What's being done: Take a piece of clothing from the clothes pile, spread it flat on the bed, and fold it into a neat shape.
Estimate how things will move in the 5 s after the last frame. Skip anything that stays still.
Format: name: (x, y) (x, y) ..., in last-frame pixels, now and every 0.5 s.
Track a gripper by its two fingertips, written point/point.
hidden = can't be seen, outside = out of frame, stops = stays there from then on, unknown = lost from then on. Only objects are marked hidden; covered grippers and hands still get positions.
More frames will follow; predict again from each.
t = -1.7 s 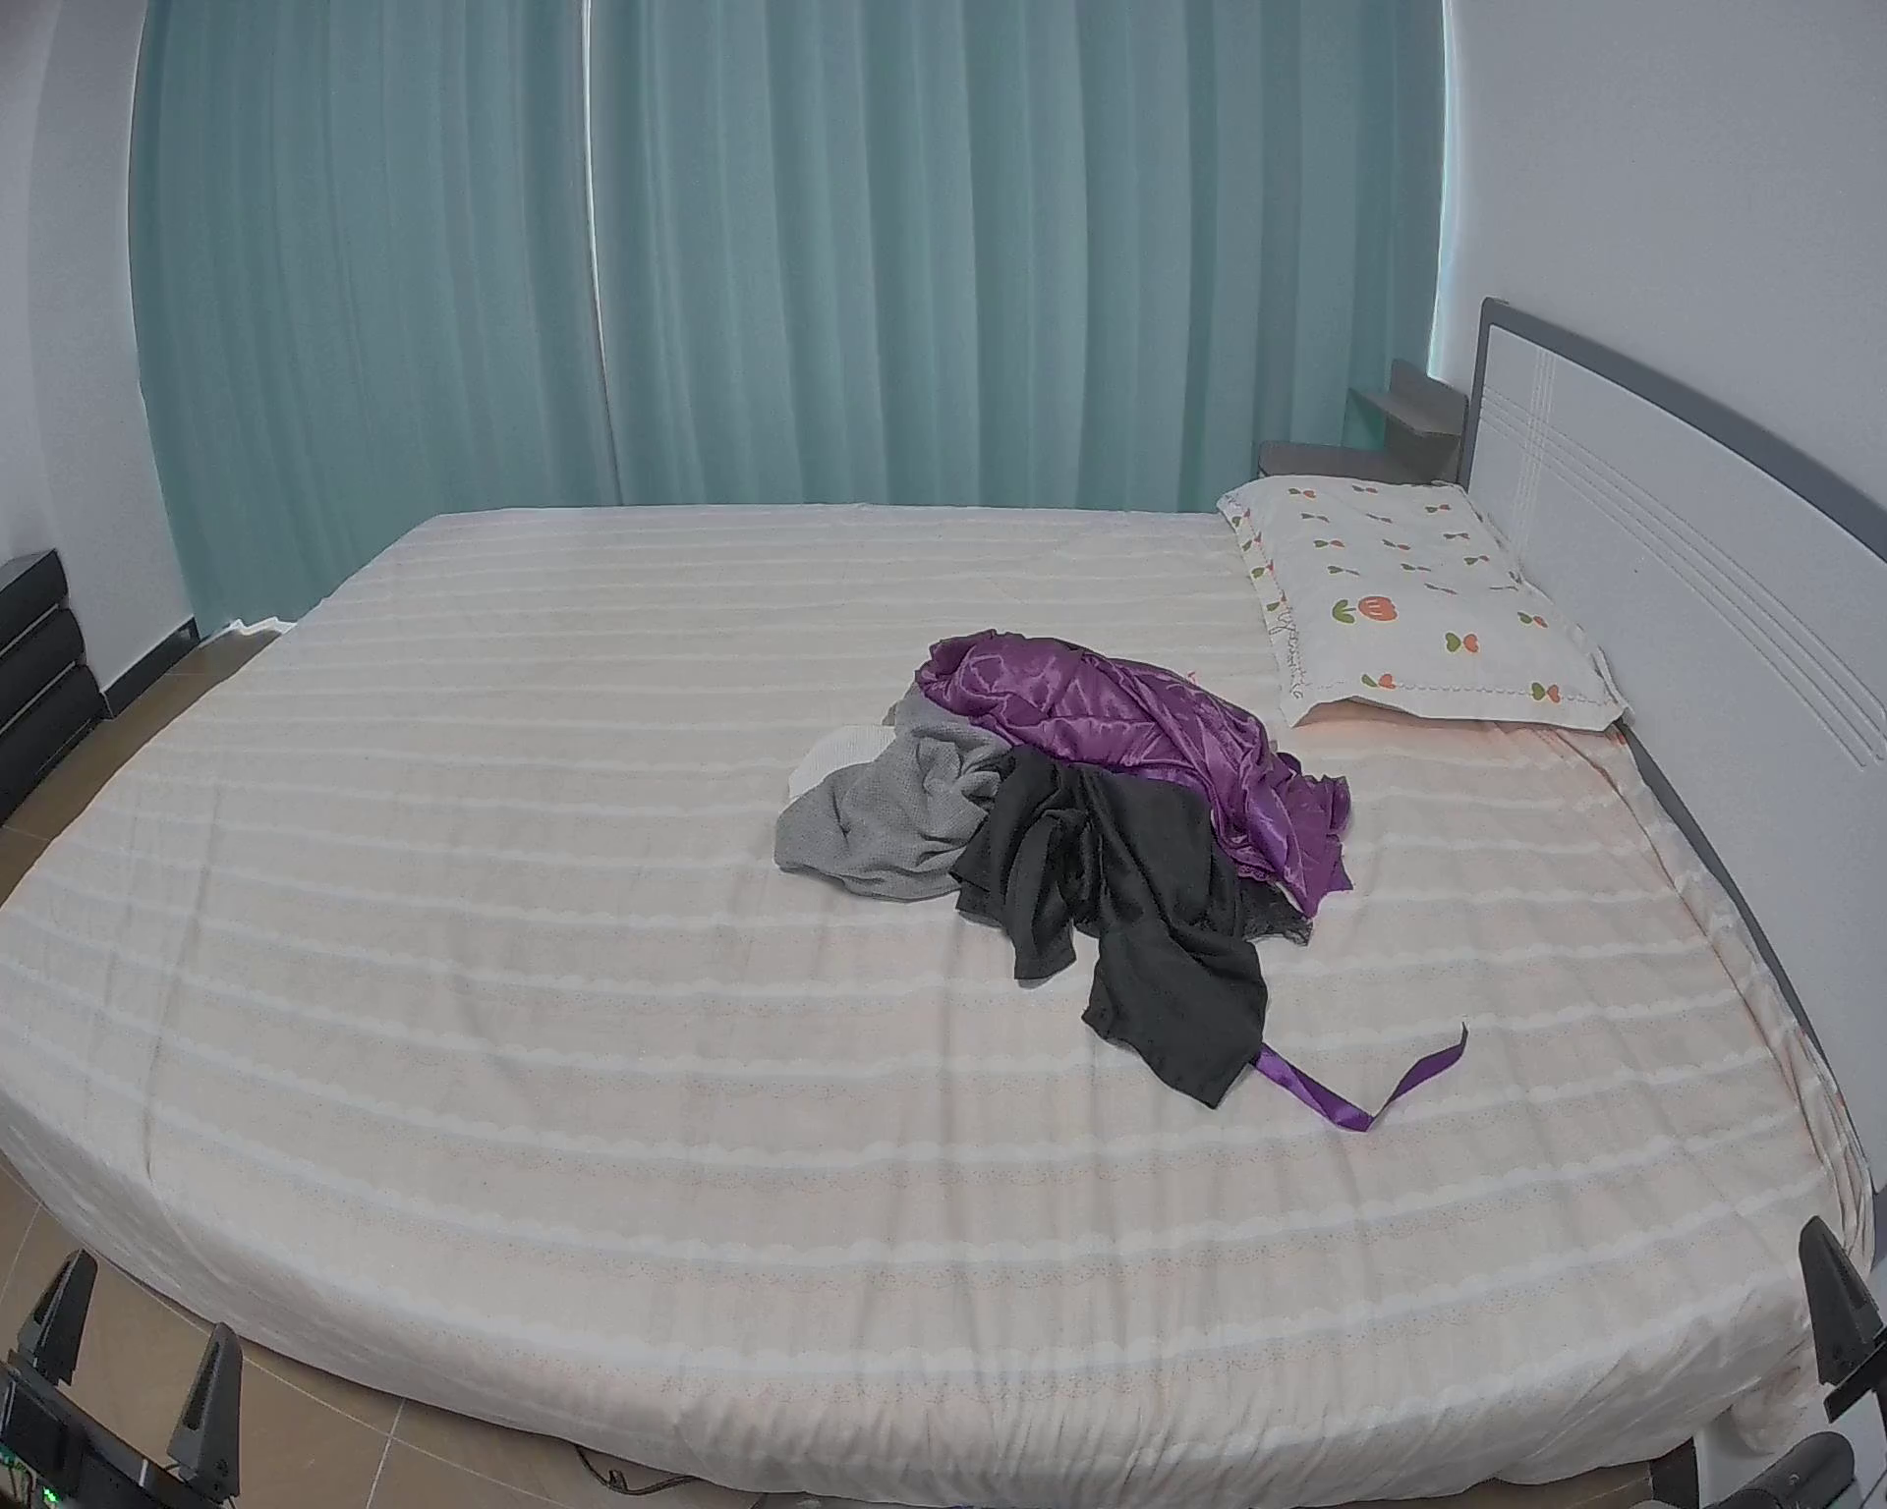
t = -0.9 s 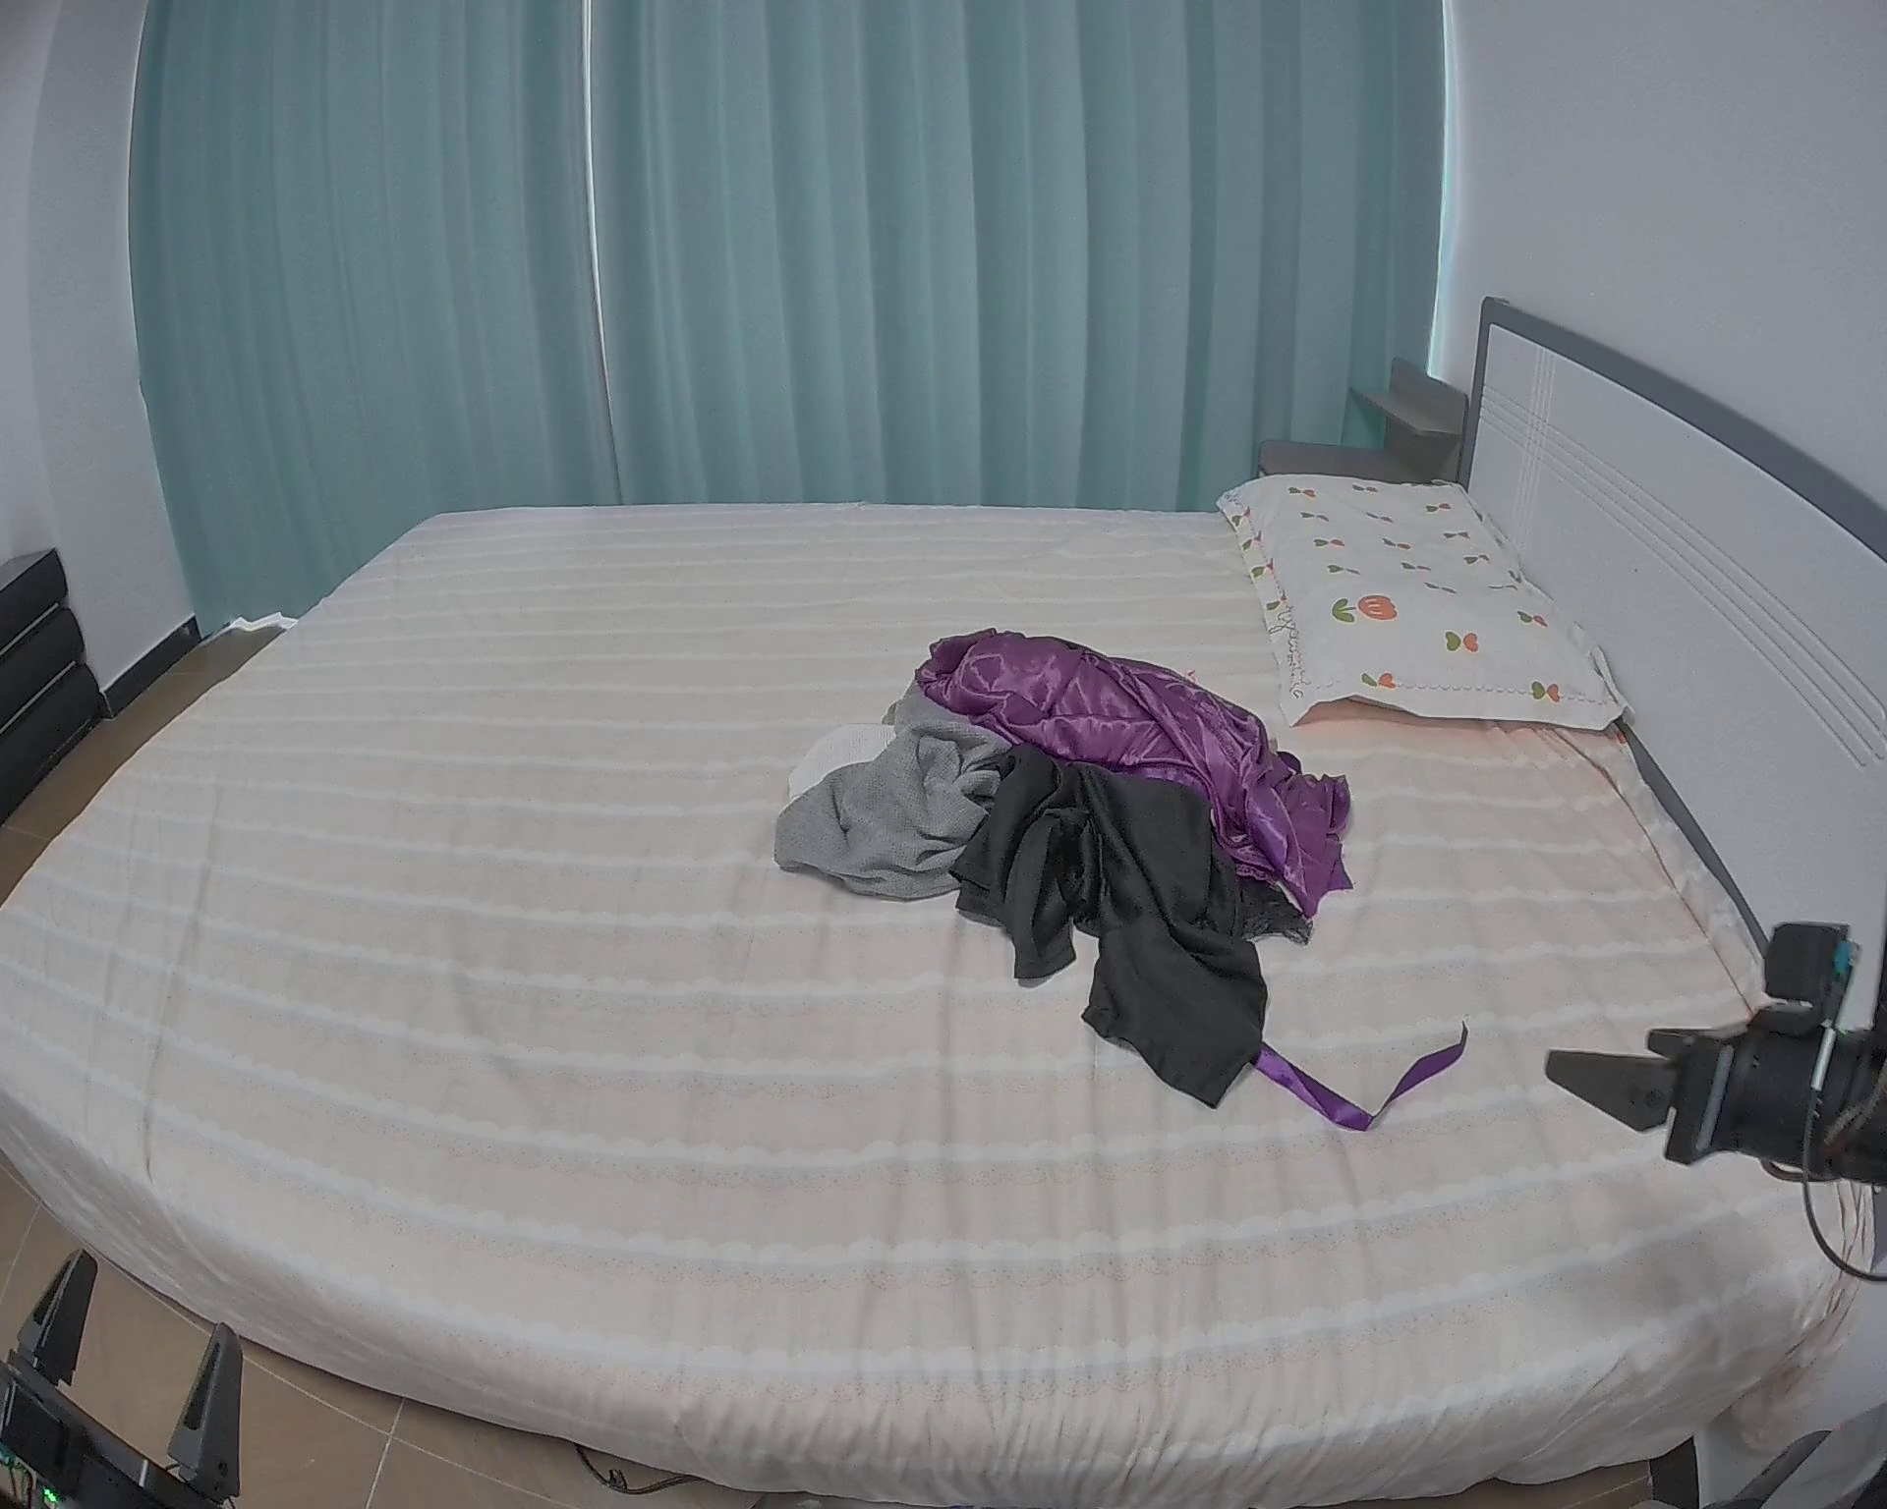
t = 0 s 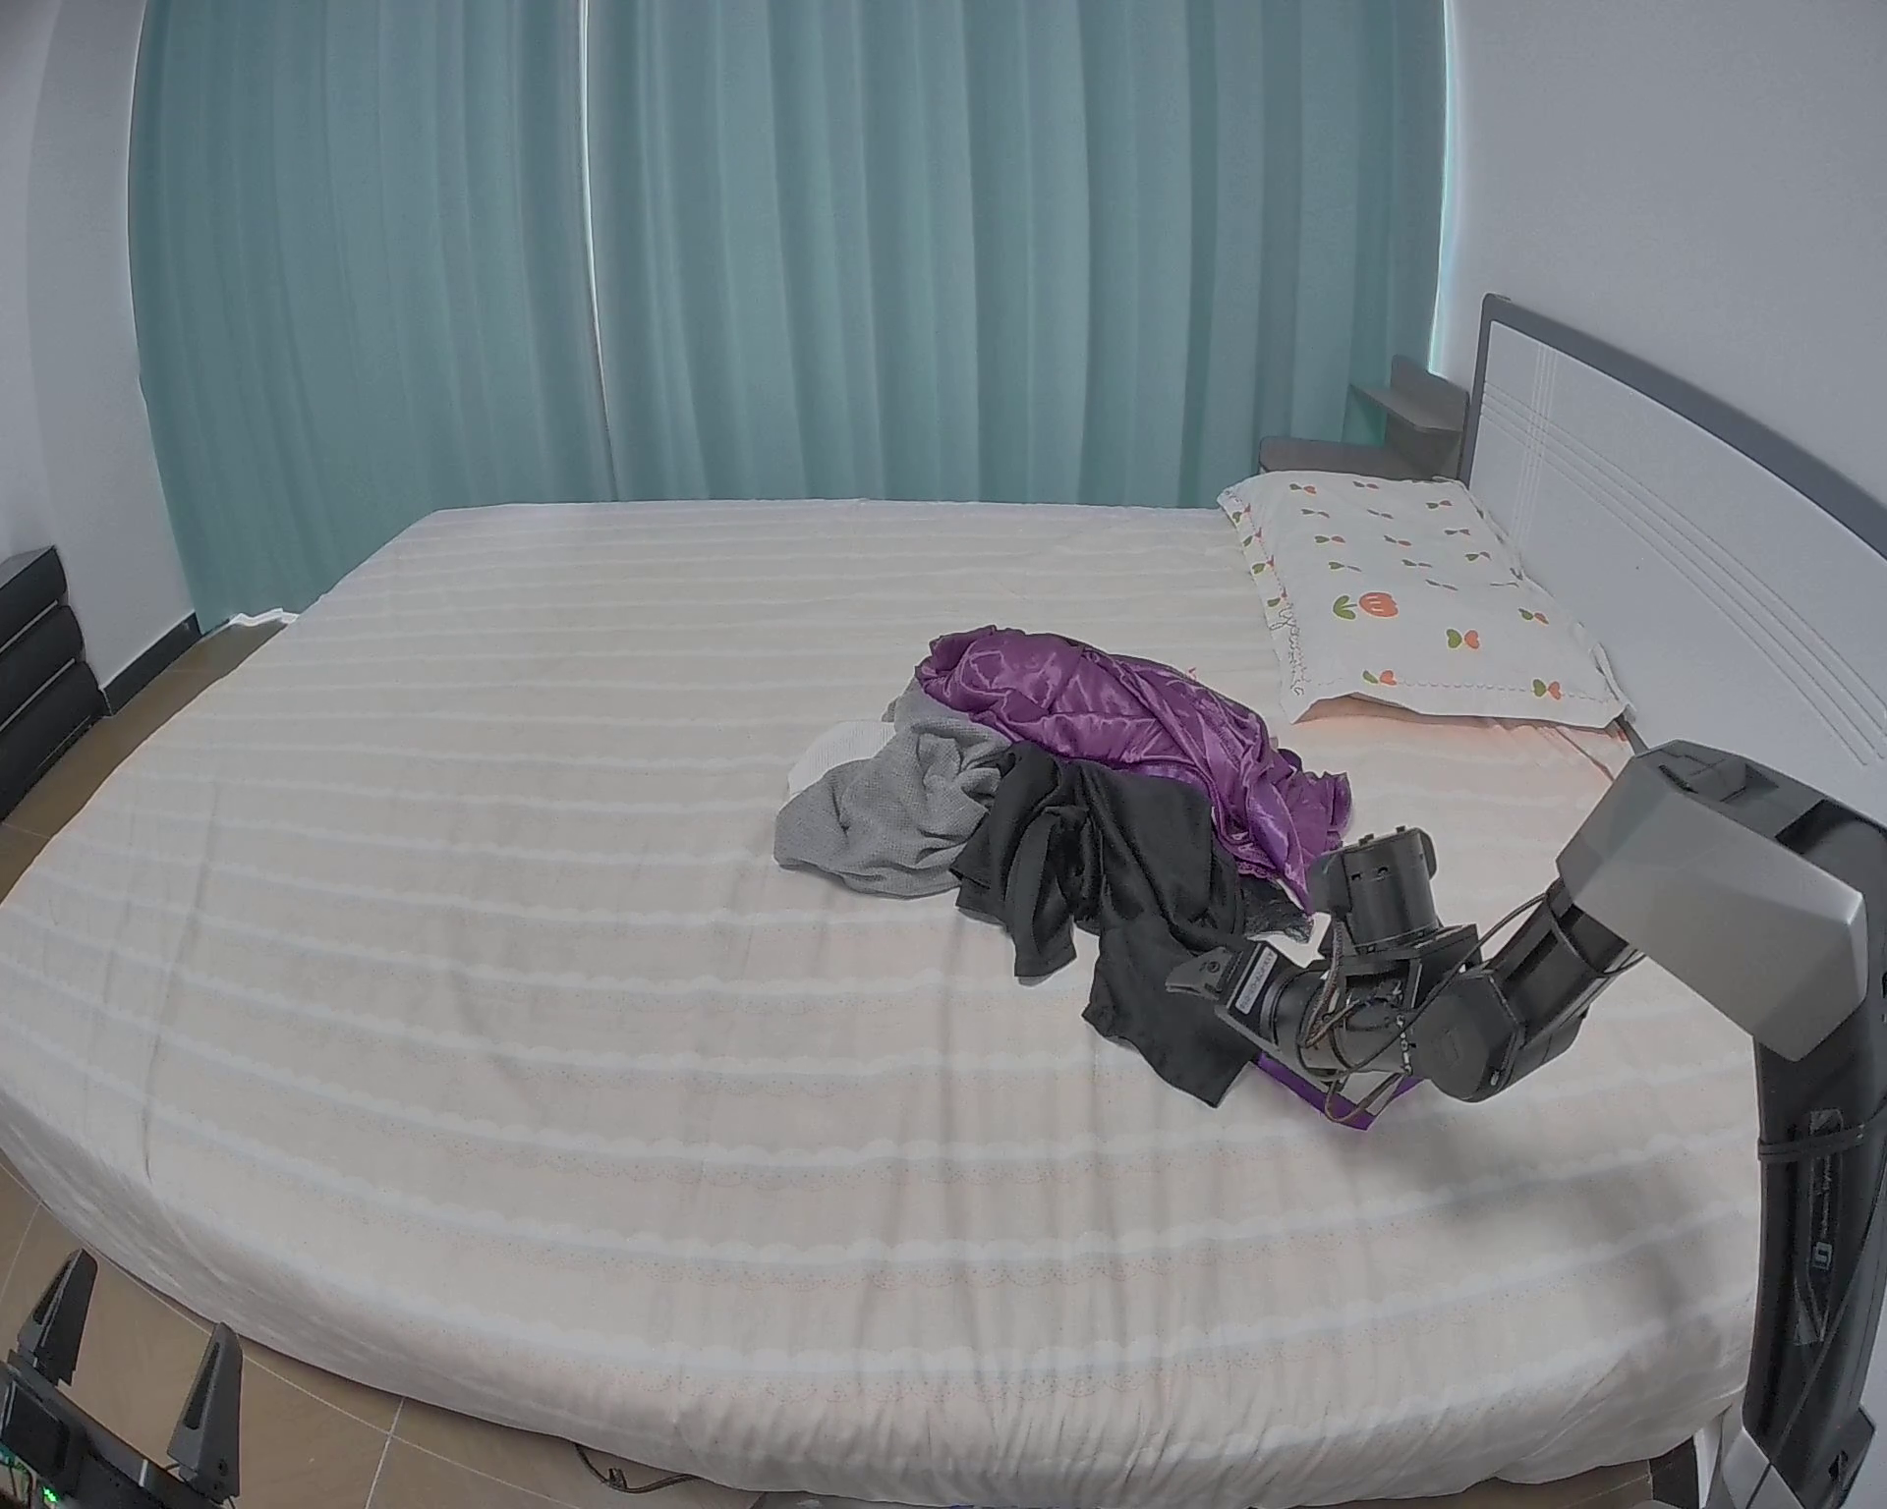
black T-shirt: (1135, 899) (1135, 899) (1134, 898) (1130, 891) (1126, 885) (1128, 891) (1142, 910) (1162, 906) (1181, 902) (1197, 897) (1198, 886)
robot's left gripper: (90, 1255)/(223, 1328) (90, 1255)/(223, 1328) (90, 1255)/(223, 1328) (90, 1255)/(223, 1328) (90, 1255)/(223, 1328) (90, 1255)/(223, 1328) (89, 1254)/(224, 1328) outside/(66, 1175) (138, 928)/(264, 964) (496, 945)/(643, 991) (866, 1069)/(1017, 1110)
robot's right gripper: (1181, 983)/(1273, 1050) (1168, 1013)/(1258, 1078) (1138, 995)/(1227, 1060) (1177, 1021)/(1188, 1028) (1190, 1015)/(1195, 1019) (1220, 903)/(1225, 908) (1254, 741)/(1258, 748) (1283, 630)/(1286, 637) (1297, 589)/(1300, 596) (1295, 542)/(1298, 549) (1269, 518)/(1271, 526)

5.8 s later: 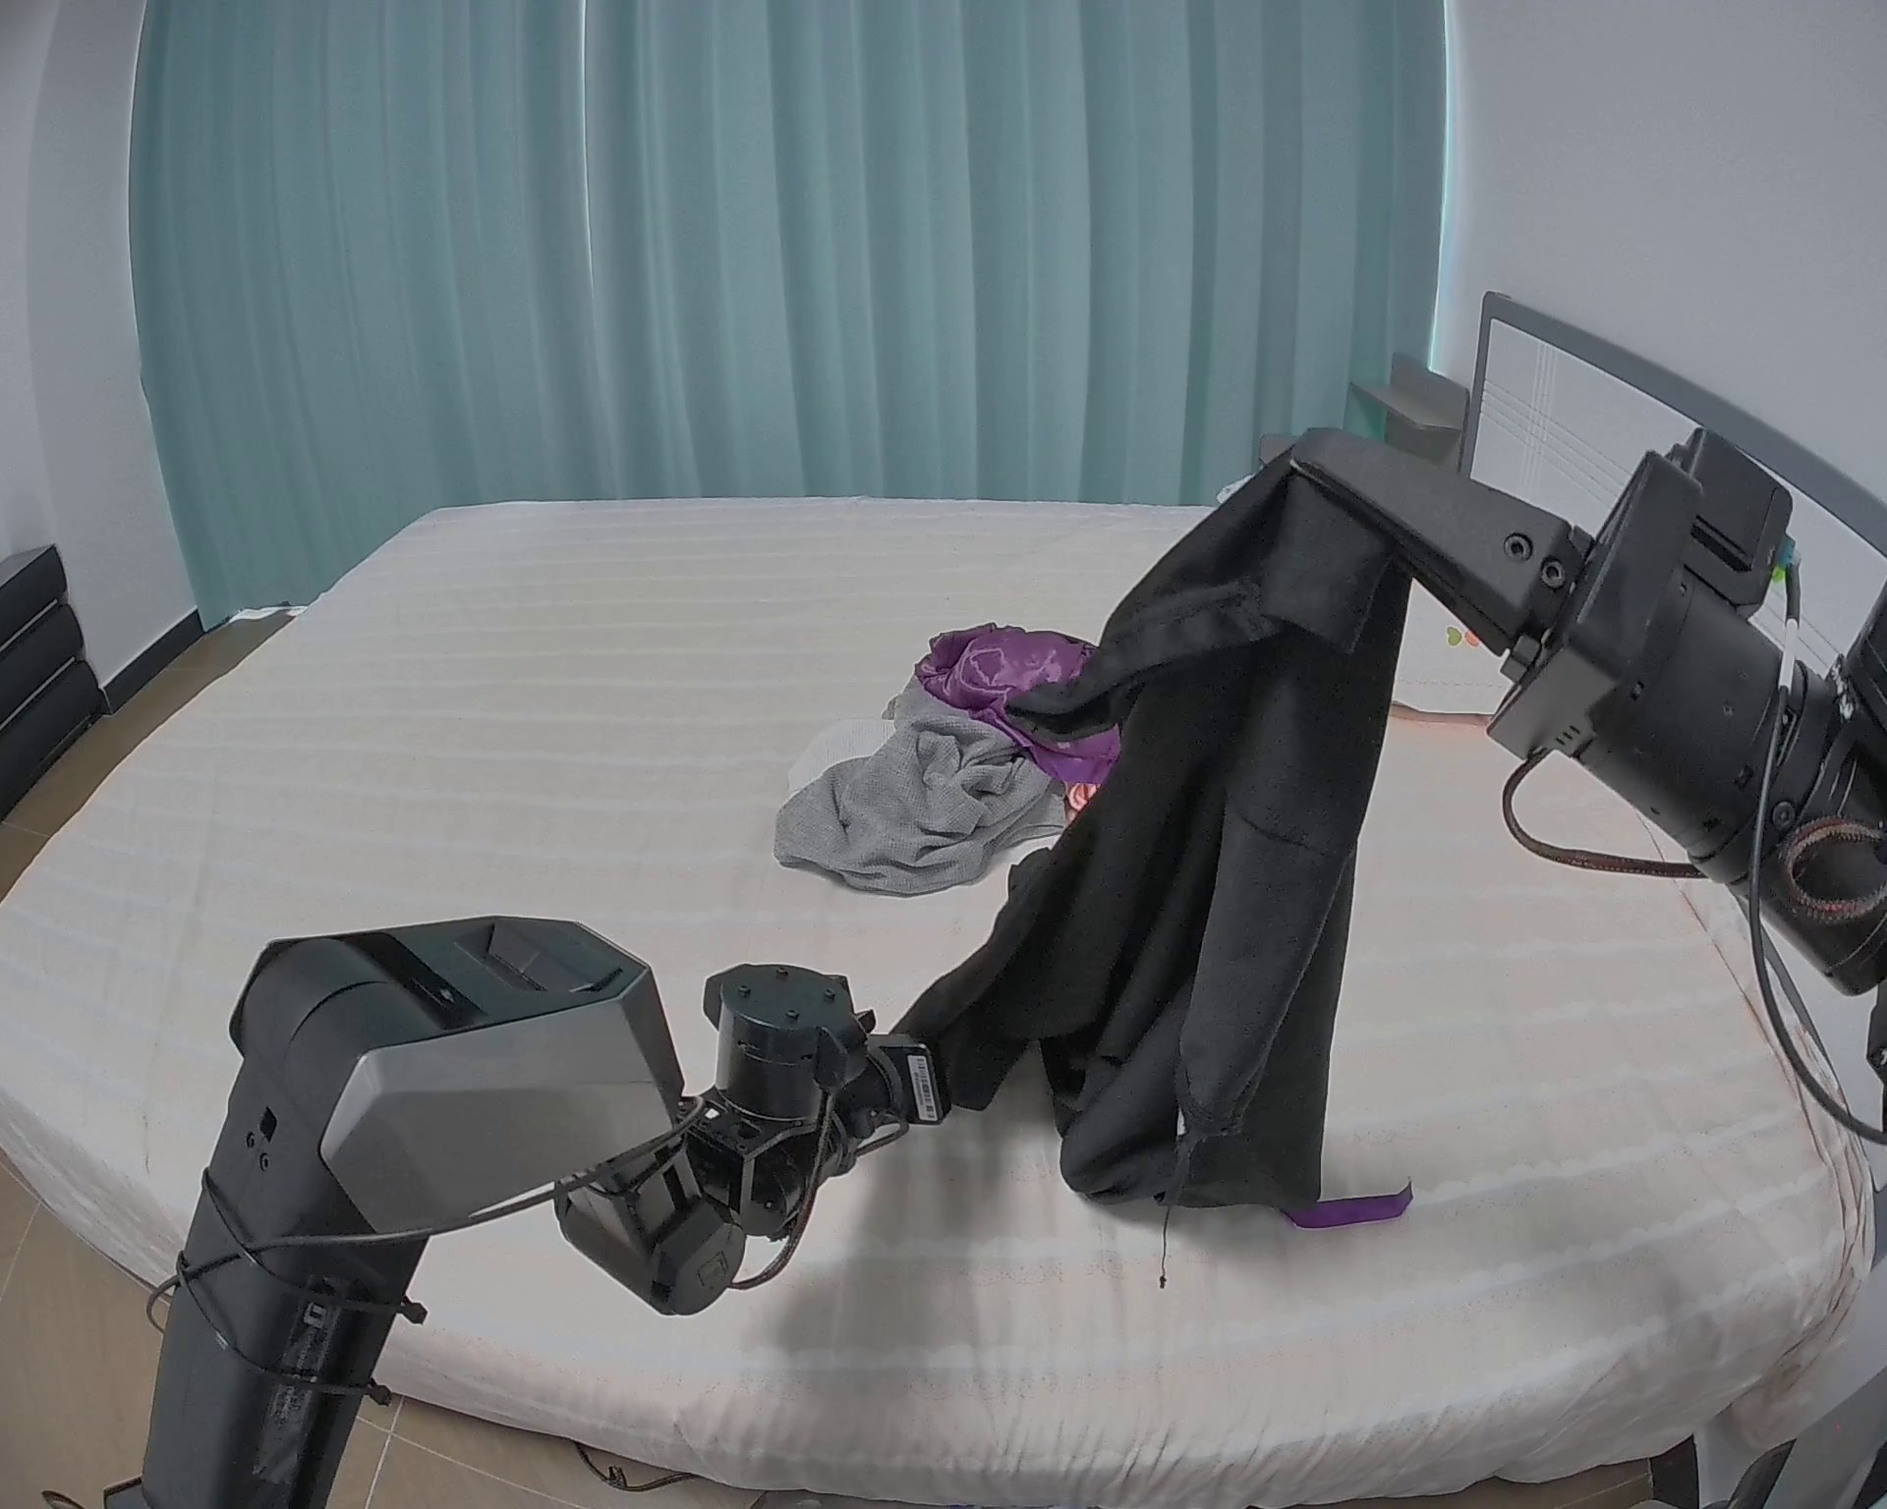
black T-shirt: (1200, 869) (1117, 825) (1034, 781) (974, 925) (981, 1041) (977, 1062) (978, 1059) (1006, 1050) (1034, 1041) (1056, 1036) (1058, 1045)
robot's left gripper: (867, 1015)/(952, 1014) (746, 899)/(755, 897) (558, 658)/(567, 653) (554, 802)/(562, 797) (586, 957)/(593, 952) (588, 988)/(595, 982) (588, 978)/(595, 972) stops
robot's right gripper: (1314, 450)/(1315, 459) (1392, 552)/(1394, 559) (1431, 429)/(1434, 436) (1387, 696)/(1392, 702) (1359, 861)/(1363, 867) (1352, 887)/(1357, 892) (1341, 895)/(1345, 900) (1351, 884)/(1355, 889) (1359, 859)/(1363, 864) (1371, 842)/(1375, 848) (1370, 847)/(1374, 853)

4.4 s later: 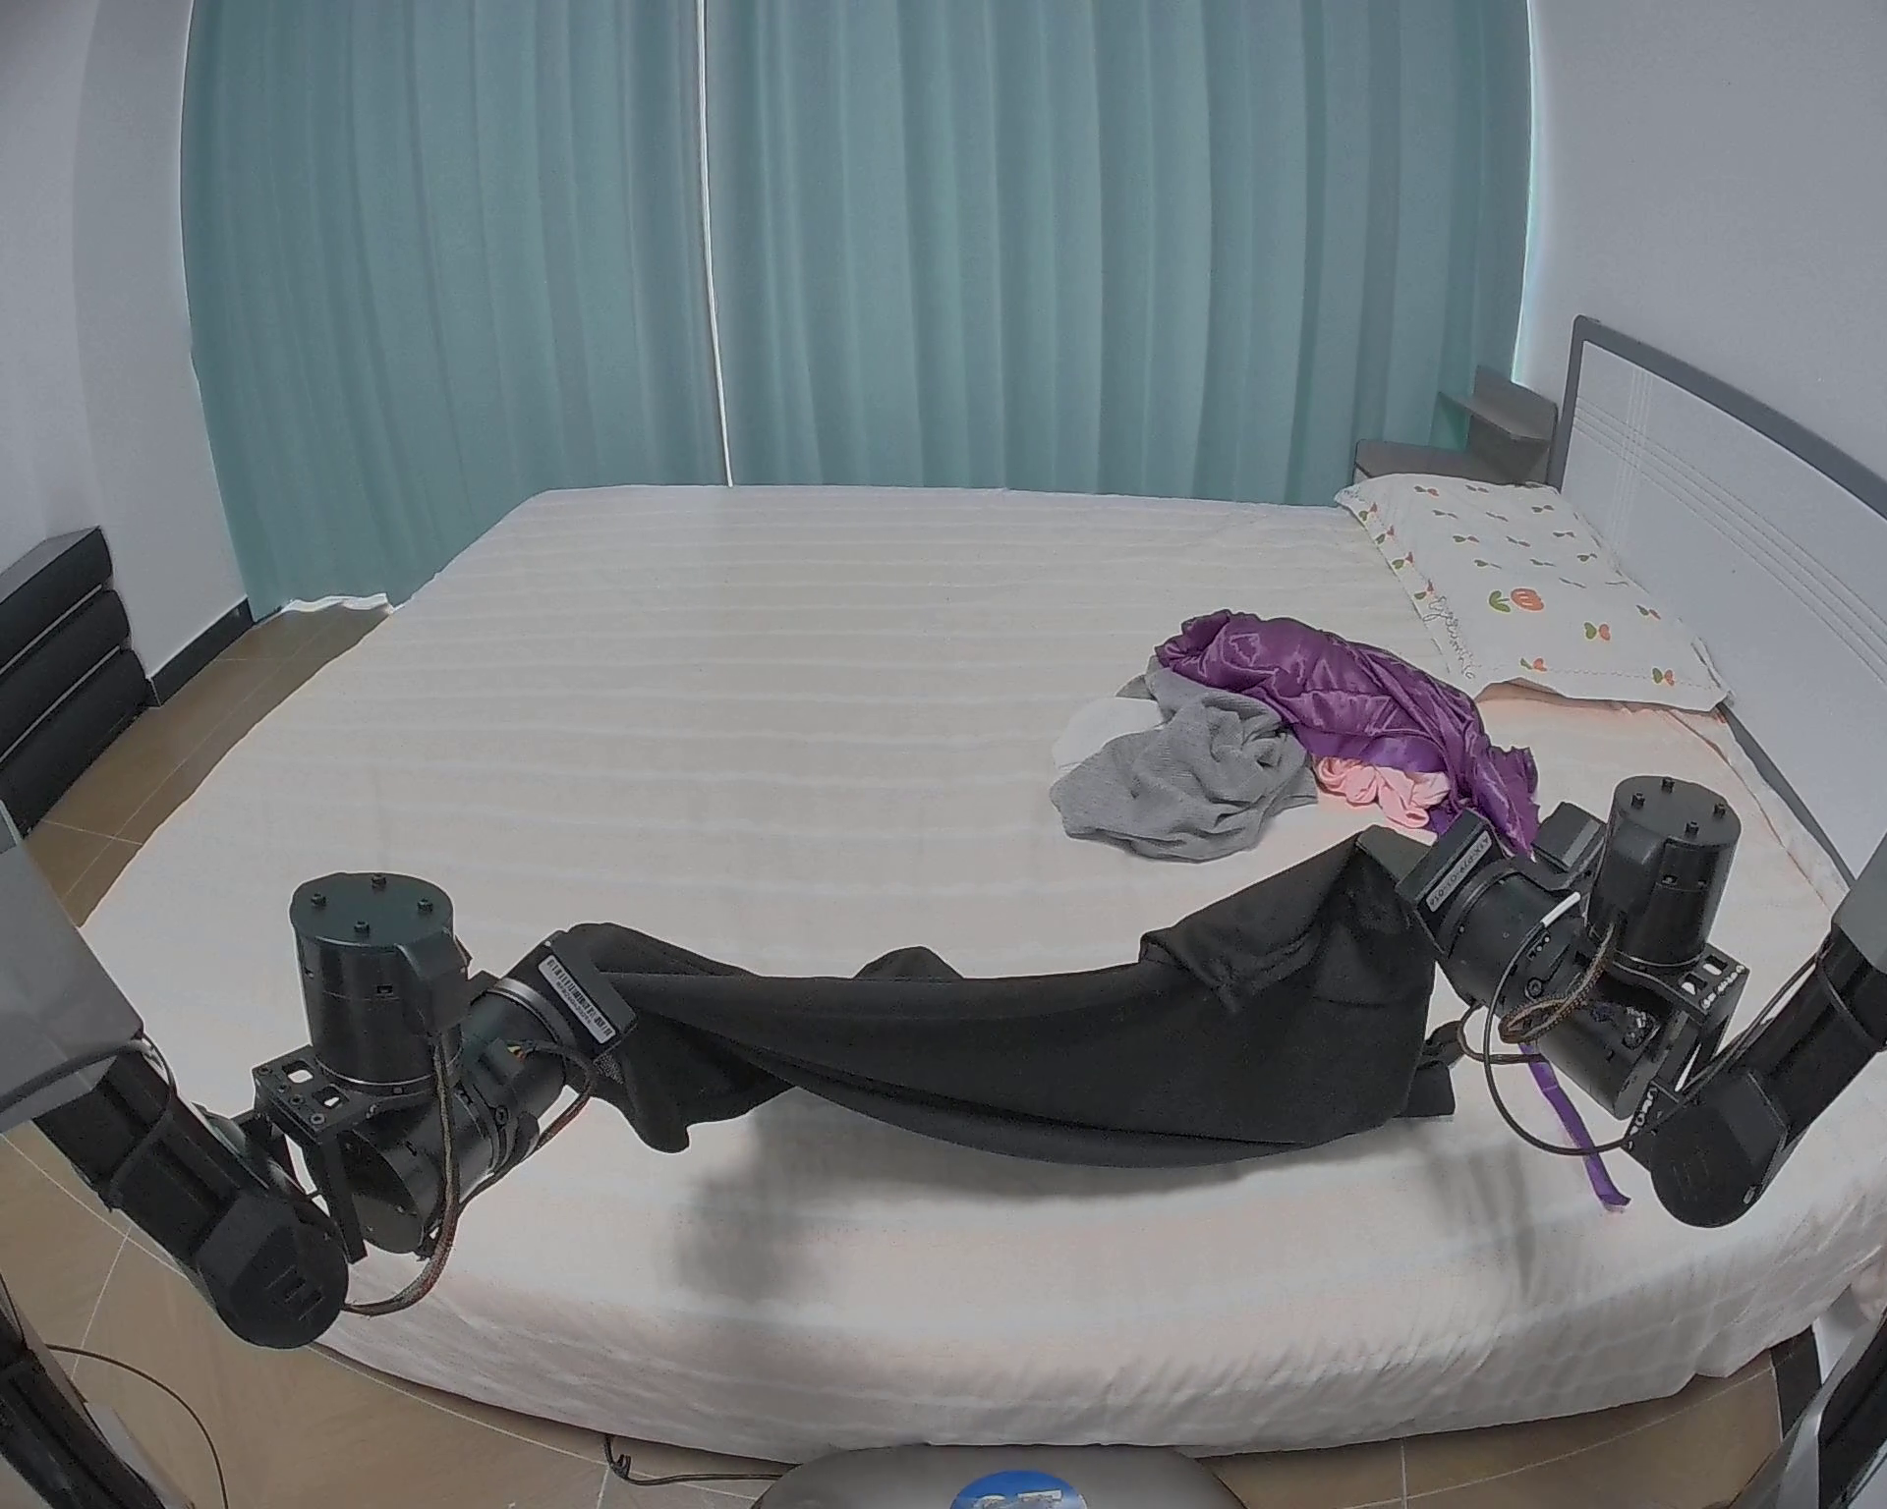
black T-shirt: (1056, 1034) (1058, 1043) (1059, 1052) (1061, 1061) (1079, 1012) (1097, 964) (1135, 810) (1079, 840) (1054, 917) (1028, 993) (1002, 1070)
robot's left gripper: (594, 965)/(602, 959) (594, 966)/(601, 960) (594, 967)/(601, 961) (609, 981)/(616, 975) (614, 979)/(622, 974) (568, 917)/(577, 911) (539, 723)/(548, 717) (607, 672)/(616, 667) (684, 780)/(692, 775) (687, 915)/(771, 868) (635, 899)/(720, 820)
robot's right gripper: (1370, 842)/(1374, 847) (1369, 846)/(1373, 851) (1376, 851)/(1379, 856) (1377, 856)/(1380, 861) (1404, 837)/(1407, 843) (1529, 717)/(1532, 723) (1673, 364)/(1675, 373) (1541, 395)/(1546, 402) (1412, 589)/(1416, 595) (1311, 741)/(1360, 788) (1327, 725)/(1395, 806)

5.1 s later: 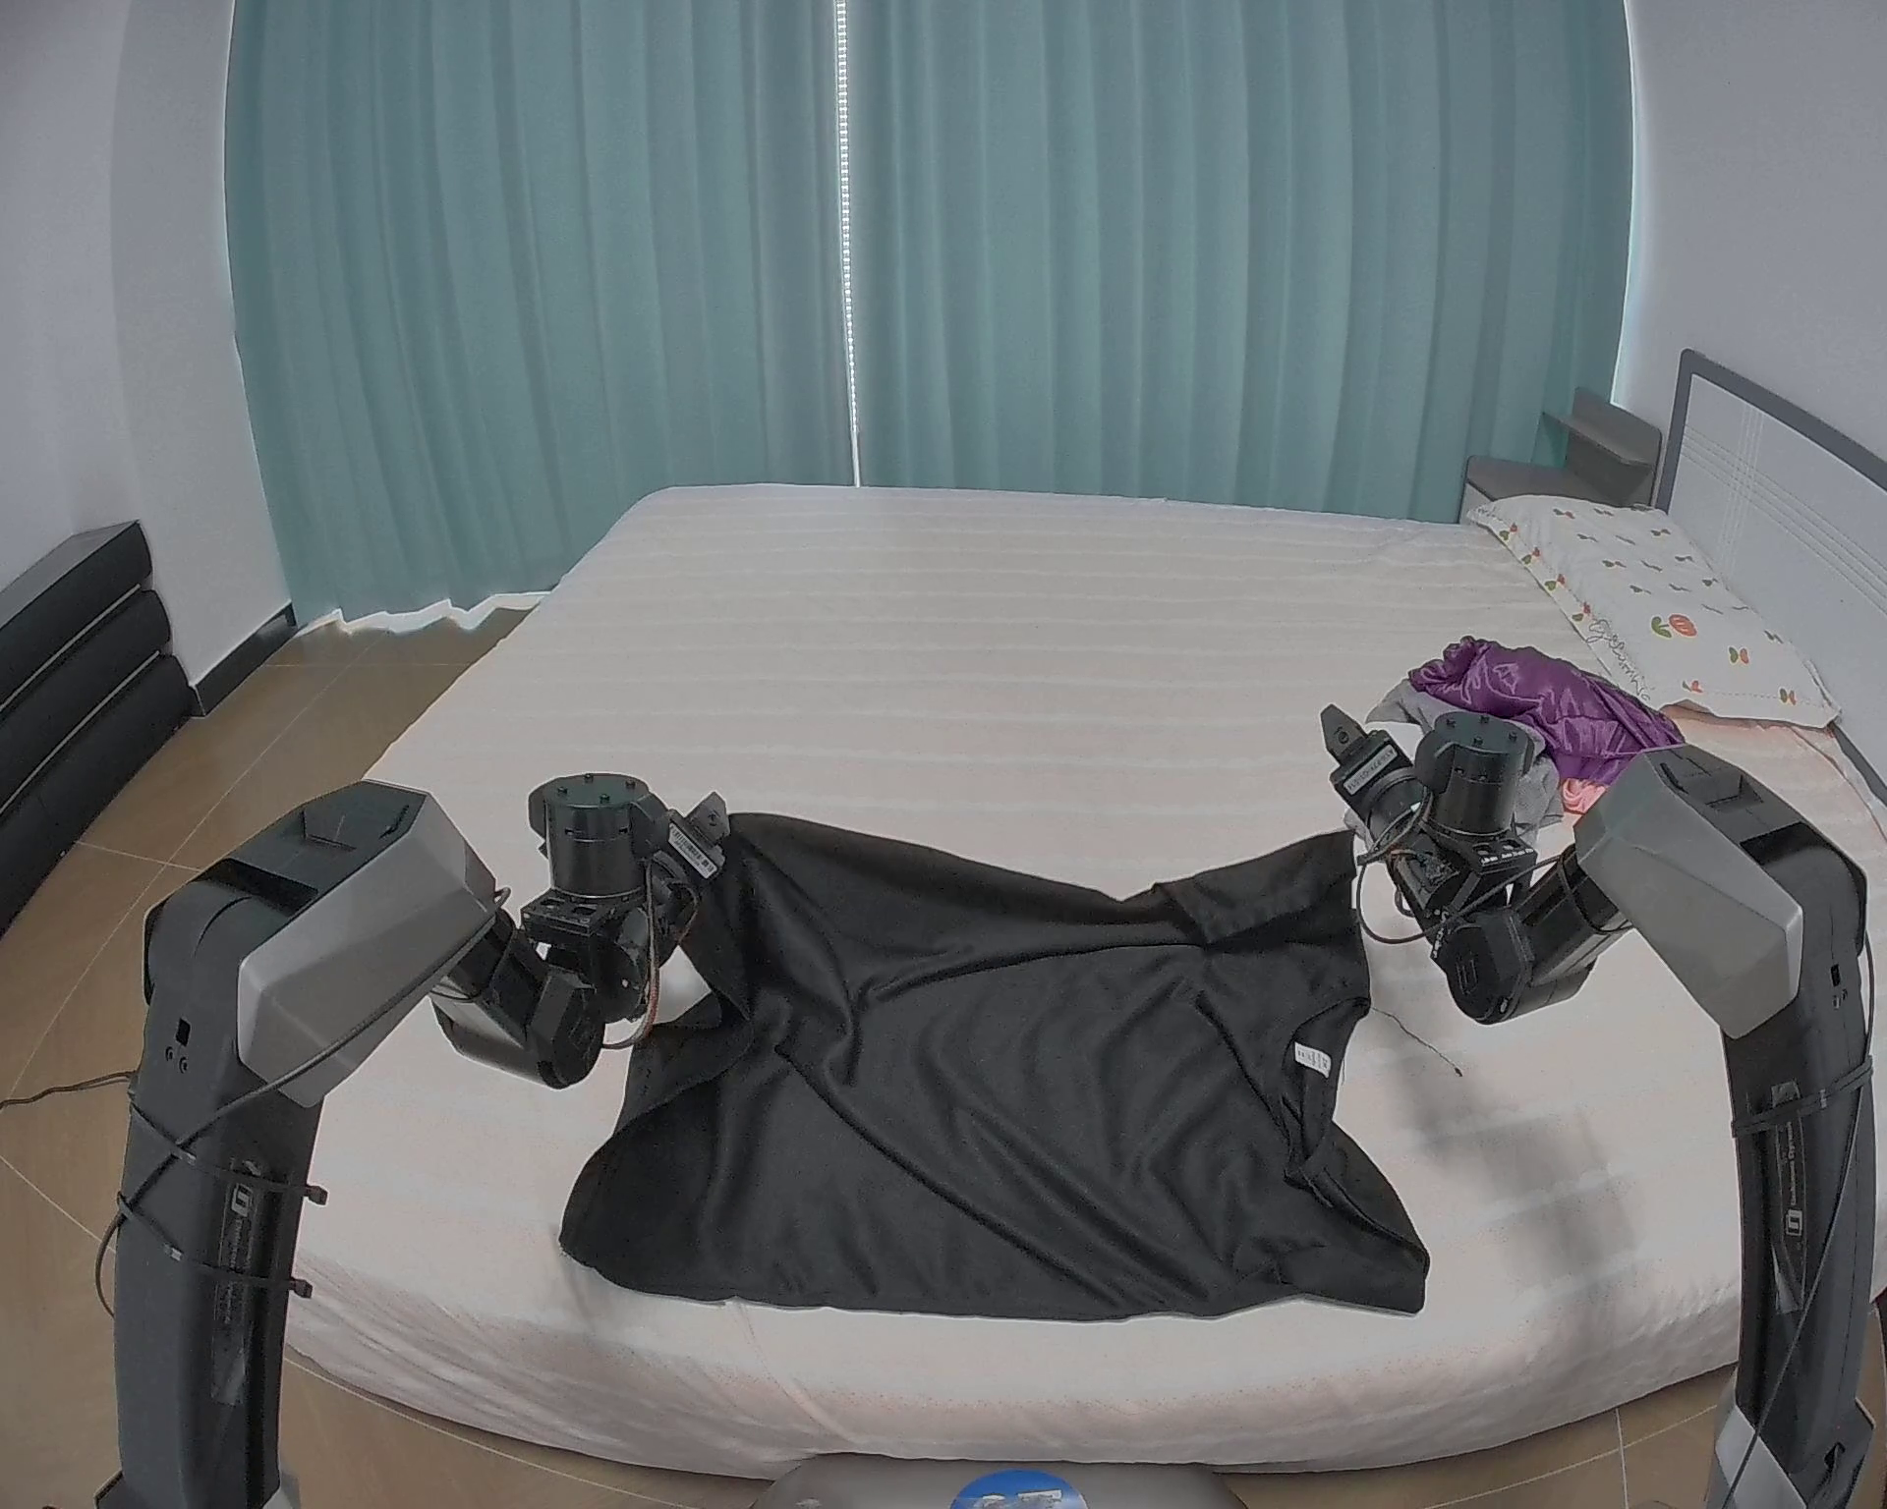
robot's left gripper: (625, 884)/(709, 805) (611, 994)/(704, 930) (558, 976)/(644, 896) (507, 1057)/(593, 972) (525, 1177)/(615, 1098) (537, 1201)/(626, 1120) (541, 1180)/(623, 1092) (540, 1180)/(622, 1092) (541, 1181)/(622, 1094) (542, 1187)/(624, 1100) (544, 1199)/(628, 1115)
robot's right gripper: (1335, 723)/(1402, 804) (1310, 885)/(1383, 956) (1327, 904)/(1397, 984) (1327, 982)/(1404, 1054) (1326, 1074)/(1406, 1137) (1325, 1070)/(1405, 1130) (1261, 1048)/(1355, 1083) (1341, 1057)/(1346, 1057) (1452, 1003)/(1456, 1005) (1455, 989)/(1513, 1026) (1424, 999)/(1490, 1070)

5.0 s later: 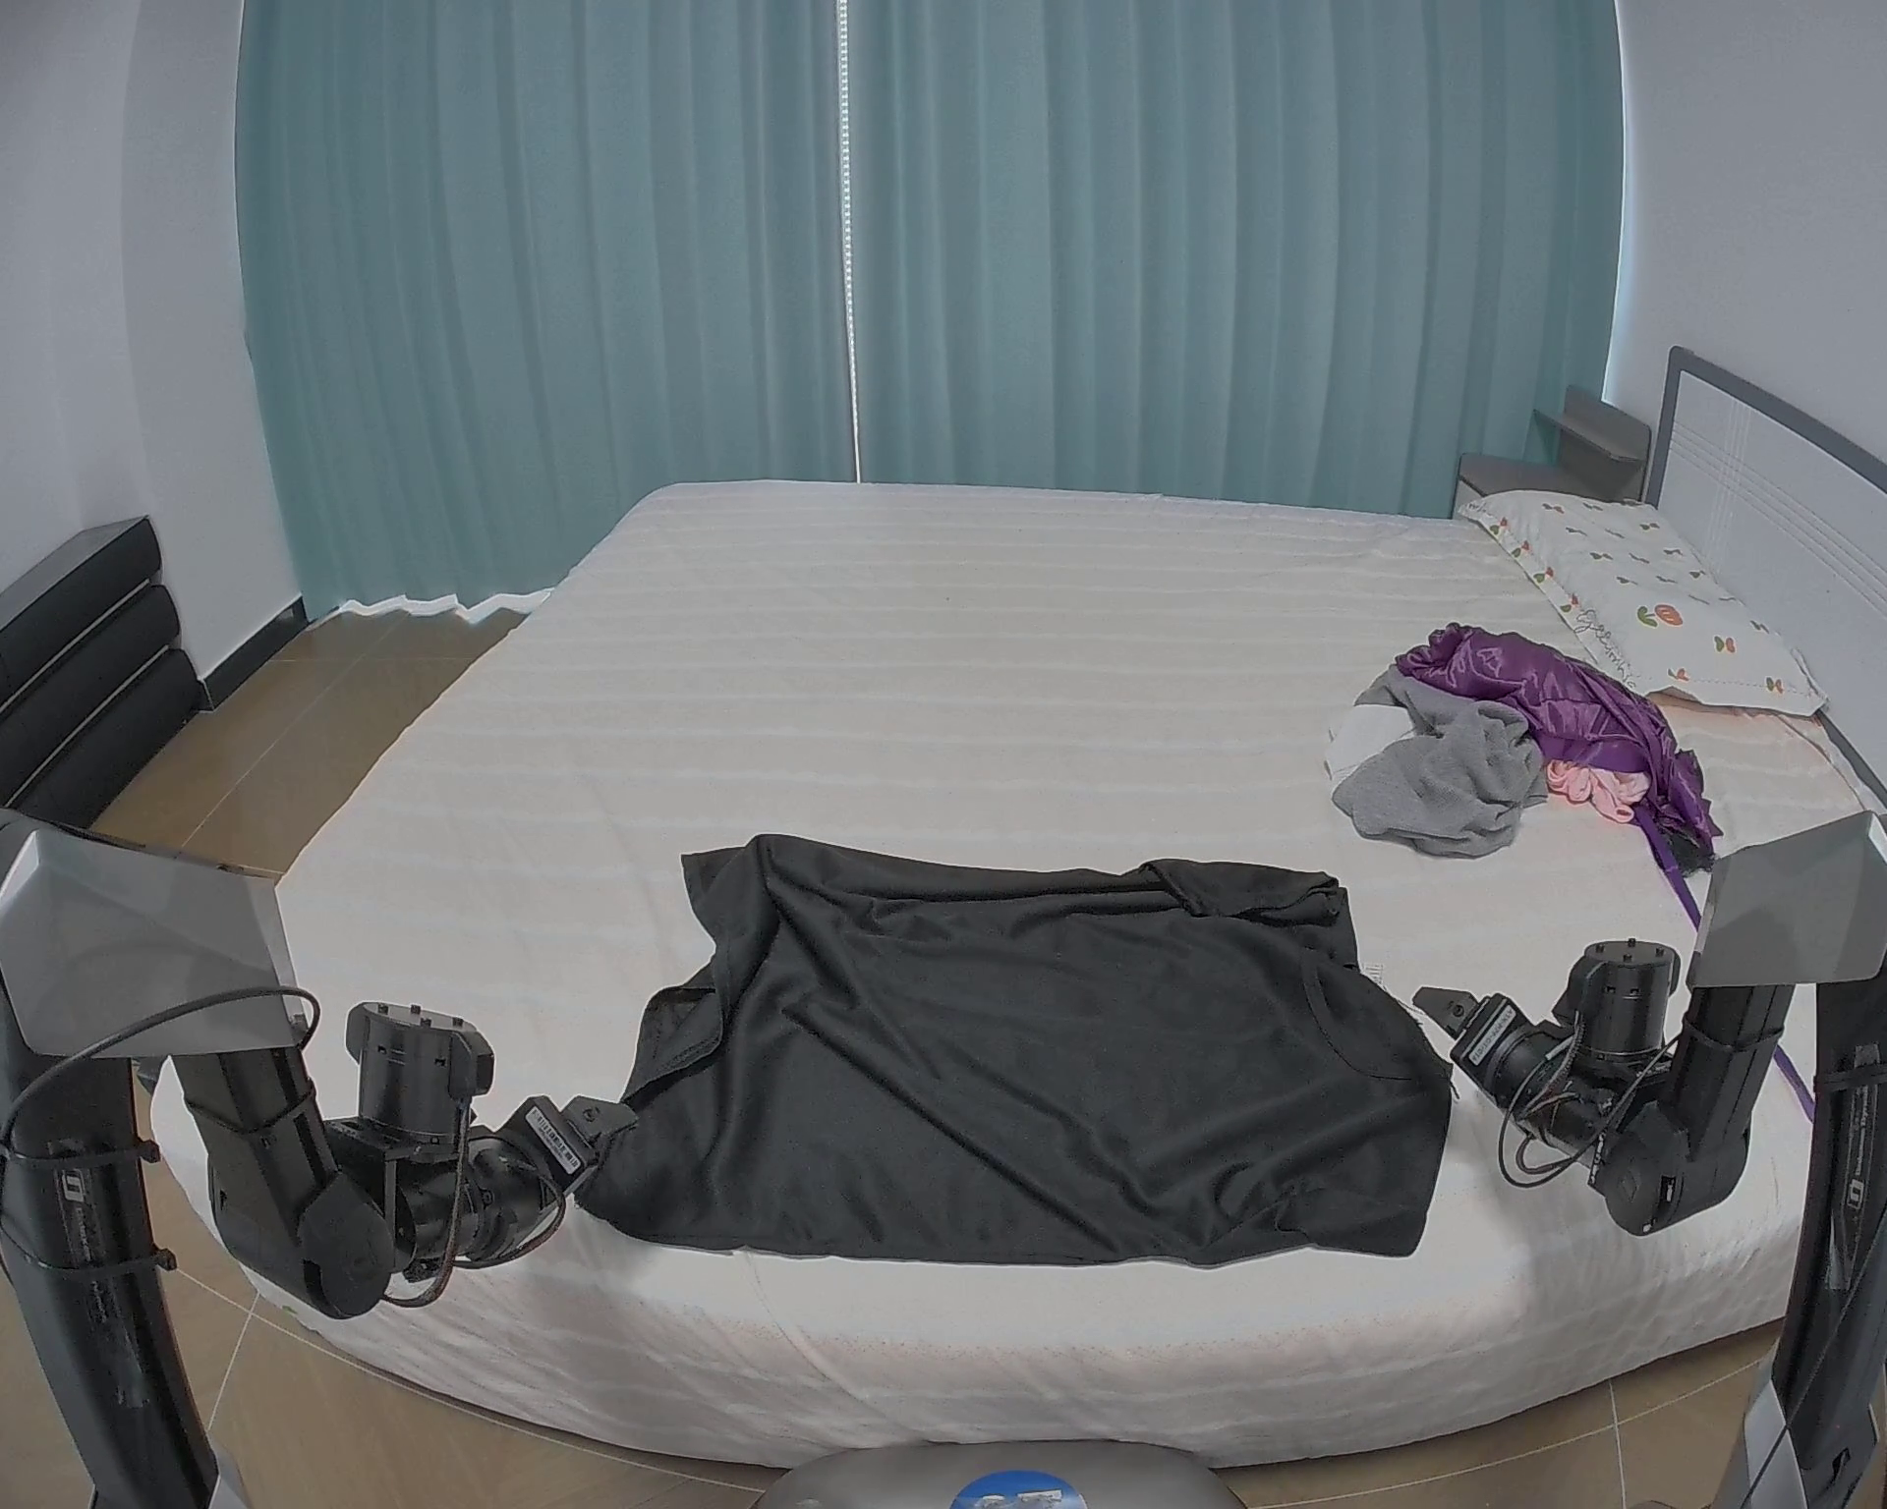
black T-shirt: (1017, 1055) (1017, 1055) (1017, 1055) (1017, 1054) (1018, 1039) (1019, 1013) (1016, 995) (1014, 988) (1014, 990) (1011, 996) (1008, 1052)
robot's left gripper: (544, 1199)/(628, 1115) (551, 1201)/(656, 1142) (605, 1178)/(614, 1173) (577, 1151)/(584, 1147) (565, 1118)/(572, 1113) (562, 1062)/(567, 1056) (563, 1070)/(569, 1064) (565, 1079)/(570, 1073) (559, 1088)/(565, 1082) (543, 1107)/(550, 1102) (505, 1169)/(513, 1166)
robot's right gripper: (1424, 999)/(1490, 1070) (1417, 1022)/(1483, 1092) (1388, 1085)/(1467, 1139) (1362, 1131)/(1444, 1172) (1402, 1116)/(1407, 1118) (1405, 976)/(1409, 979) (1362, 909)/(1389, 927) (1313, 972)/(1397, 1018) (1281, 1061)/(1345, 1085) (1373, 1064)/(1378, 1066) (1456, 1148)/(1460, 1151)

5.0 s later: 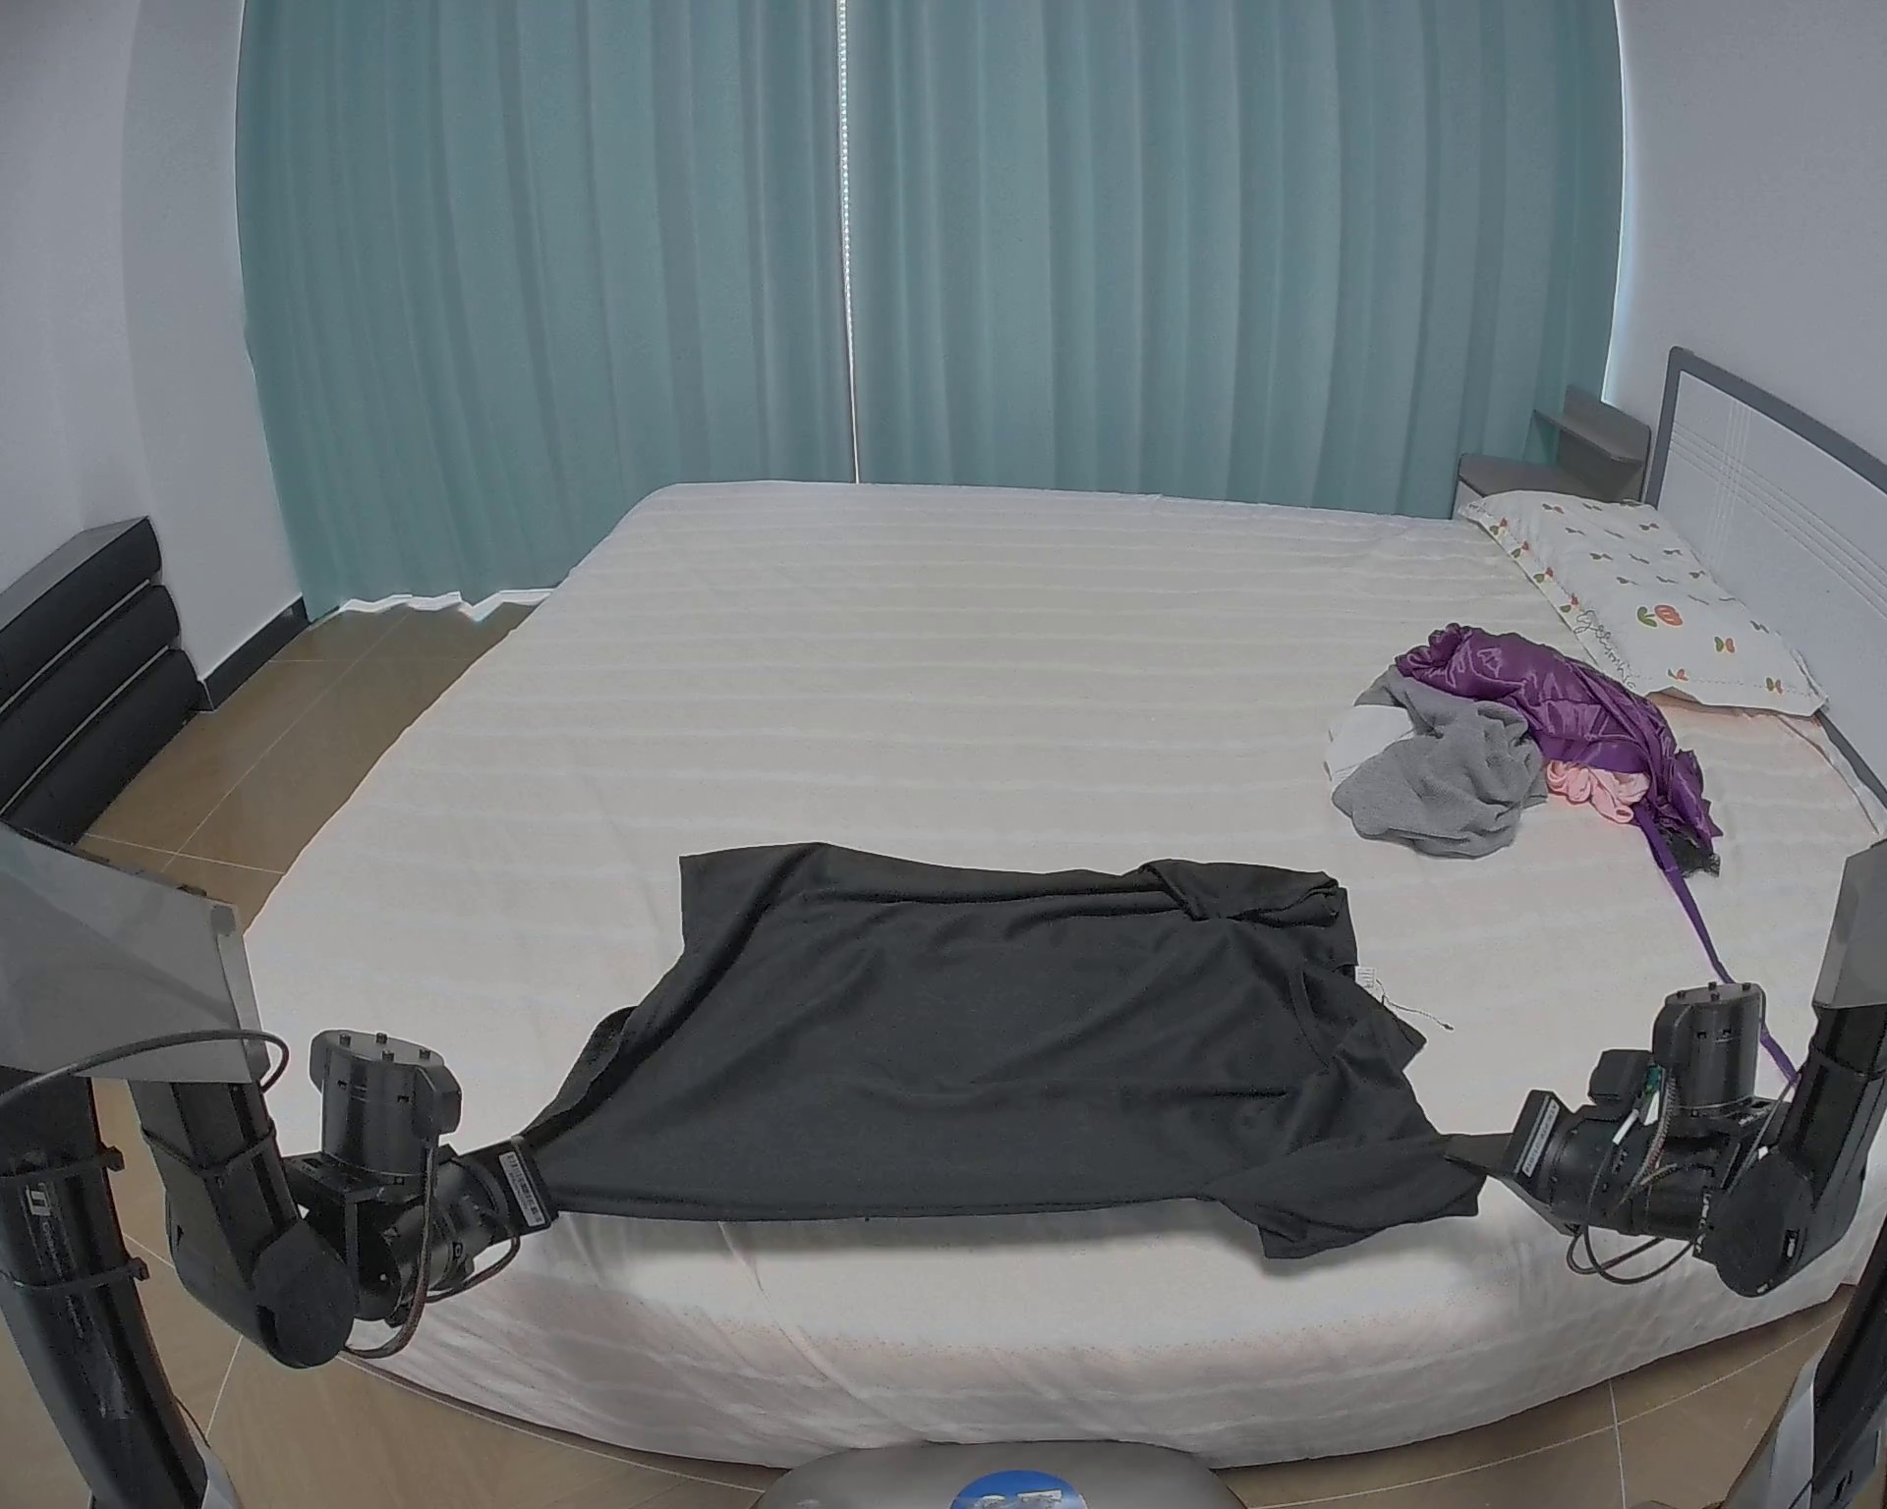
black T-shirt: (1008, 1052) (1005, 1088) (1010, 1100) (1013, 1107) (1016, 1110) (1017, 1117) (1017, 1117) (1035, 1117) (1052, 1151) (1056, 1184) (1056, 1191)
robot's left gripper: (505, 1169)/(513, 1166) (511, 1243)/(520, 1243) (524, 1264)/(533, 1264) (525, 1271)/(534, 1271) (528, 1288)/(537, 1287) (492, 1252)/(601, 1232) (498, 1191)/(614, 1148) (506, 1186)/(617, 1134) (514, 1169)/(614, 1102) (550, 1075)/(640, 1002) (612, 938)/(694, 863)
robot's right gripper: (1456, 1148)/(1460, 1151) (1471, 1226)/(1478, 1230) (1414, 1154)/(1495, 1196) (1419, 1162)/(1445, 1175) (1478, 1177)/(1483, 1179) (1430, 1136)/(1502, 1178) (1417, 1139)/(1490, 1190) (1416, 1138)/(1488, 1189) (1415, 1135)/(1487, 1186) (1404, 1130)/(1472, 1190) (1398, 1114)/(1463, 1178)

